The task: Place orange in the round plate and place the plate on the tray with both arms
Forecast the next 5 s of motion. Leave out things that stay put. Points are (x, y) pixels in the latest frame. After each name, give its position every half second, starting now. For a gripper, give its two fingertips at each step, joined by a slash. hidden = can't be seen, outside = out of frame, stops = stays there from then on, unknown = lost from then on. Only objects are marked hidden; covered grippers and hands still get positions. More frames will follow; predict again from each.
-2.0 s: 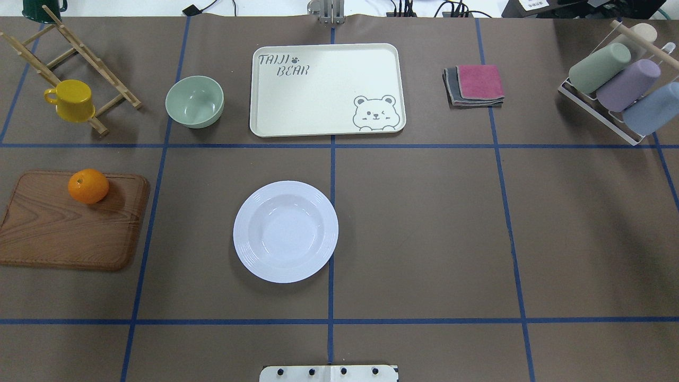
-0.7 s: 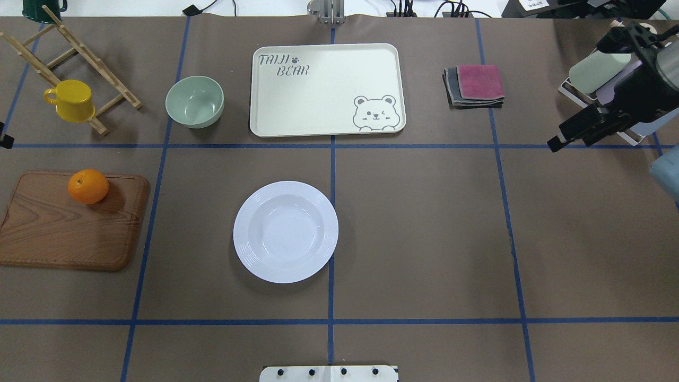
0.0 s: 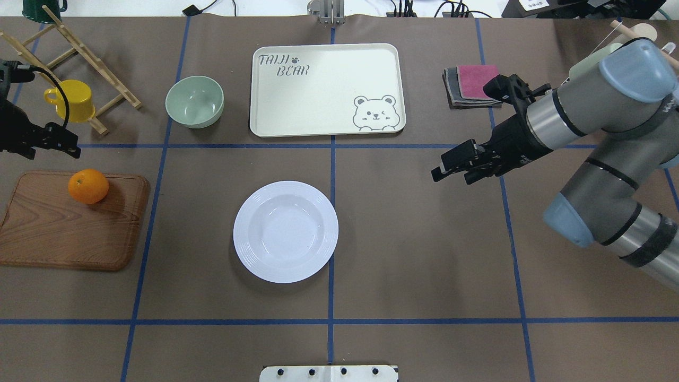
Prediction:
orange: (88, 187) (88, 187) (88, 187) (88, 187) (91, 186) (112, 174) (231, 198) (265, 215) (281, 229) (293, 233) (298, 233)
robot's left gripper: (35, 154)/(77, 154) (61, 163)/(100, 162) (73, 177)/(110, 175) (76, 186)/(112, 184) (86, 183)/(116, 181) (140, 171)/(173, 165) (224, 194)/(259, 187) (253, 218)/(287, 212) (262, 225)/(298, 220) (253, 212)/(296, 207) (233, 191)/(277, 189)
robot's right gripper: (436, 177)/(467, 180) (401, 185)/(431, 191) (394, 192)/(425, 197) (393, 192)/(424, 197) (387, 193)/(418, 198) (356, 201)/(386, 208) (338, 217)/(367, 223) (330, 226)/(355, 231) (320, 230)/(345, 234) (314, 227)/(338, 231) (308, 223)/(328, 227)

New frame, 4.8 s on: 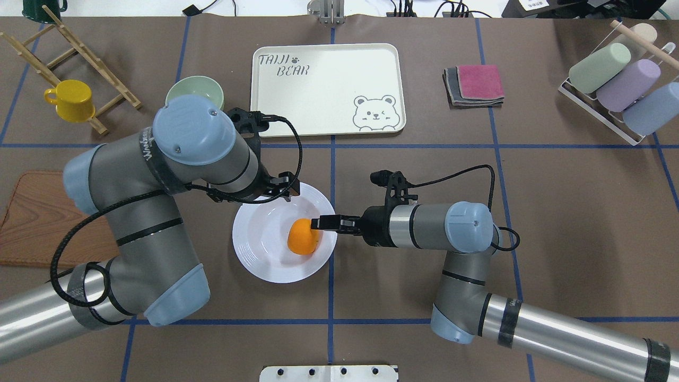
orange: (304, 237) (291, 230) (268, 233) (250, 233) (245, 229) (245, 216) (244, 187) (273, 127) (299, 90) (317, 75) (321, 82)
round white plate: (284, 231) (273, 232) (269, 232) (266, 233) (265, 233) (260, 223) (259, 195) (285, 134) (310, 97) (326, 81) (329, 87)
robot's left gripper: (244, 199)/(287, 196) (226, 184)/(269, 183) (219, 182)/(263, 181) (214, 180)/(258, 179) (213, 177)/(256, 177) (207, 171)/(250, 170) (145, 151)/(188, 155) (56, 124)/(98, 135) (20, 116)/(62, 128) (15, 114)/(58, 127) (14, 113)/(57, 126)
robot's right gripper: (312, 224)/(333, 228) (305, 224)/(322, 227) (304, 223)/(318, 226) (308, 225)/(313, 226) (308, 225)/(310, 225) (300, 212)/(301, 213) (301, 189)/(302, 190) (327, 133)/(328, 135) (343, 91)/(344, 92) (360, 86)/(361, 87) (354, 99)/(355, 100)

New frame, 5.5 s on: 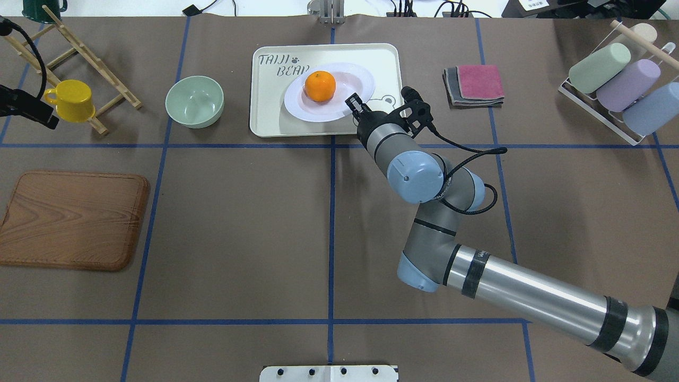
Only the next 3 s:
robot's left gripper: (13, 113)/(56, 125) (10, 111)/(53, 123) (5, 110)/(49, 121) outside/(30, 136) outside outside outside
robot's right gripper: (354, 102)/(357, 107) (346, 90)/(375, 114) (368, 107)/(408, 116) (442, 81)/(486, 81) (566, 64)/(612, 61) outside outside

